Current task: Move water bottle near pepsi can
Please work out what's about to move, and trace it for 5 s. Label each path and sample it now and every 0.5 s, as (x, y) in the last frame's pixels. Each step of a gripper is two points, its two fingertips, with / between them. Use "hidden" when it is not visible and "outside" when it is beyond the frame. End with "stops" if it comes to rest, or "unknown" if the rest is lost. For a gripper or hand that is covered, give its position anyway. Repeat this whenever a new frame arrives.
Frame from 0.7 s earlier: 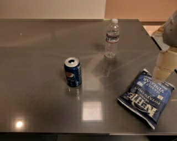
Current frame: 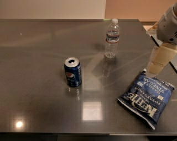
clear plastic water bottle: (112, 39) (112, 39) (112, 39) (112, 39) (112, 39) (112, 39) (112, 39) (112, 38) (111, 37) (110, 39) (107, 45)
robot gripper with beige fingers: (150, 75)/(147, 33) (142, 65)/(143, 29) (133, 55)/(138, 25) (125, 48)/(133, 23) (117, 44)/(124, 25) (112, 42)/(119, 25) (108, 40)/(114, 26) (108, 36)/(112, 29) (107, 35)/(111, 29) (106, 37)/(110, 31) (103, 43)/(107, 36)

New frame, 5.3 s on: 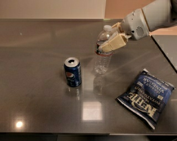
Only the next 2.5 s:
clear plastic water bottle: (104, 50) (98, 55) (94, 59) (93, 62) (92, 63) (91, 63)
robot gripper with beige fingers: (100, 49)/(104, 41) (95, 55)/(98, 47) (91, 60)/(94, 51) (89, 63)/(92, 54) (88, 64)/(91, 55) (87, 64)/(91, 56)

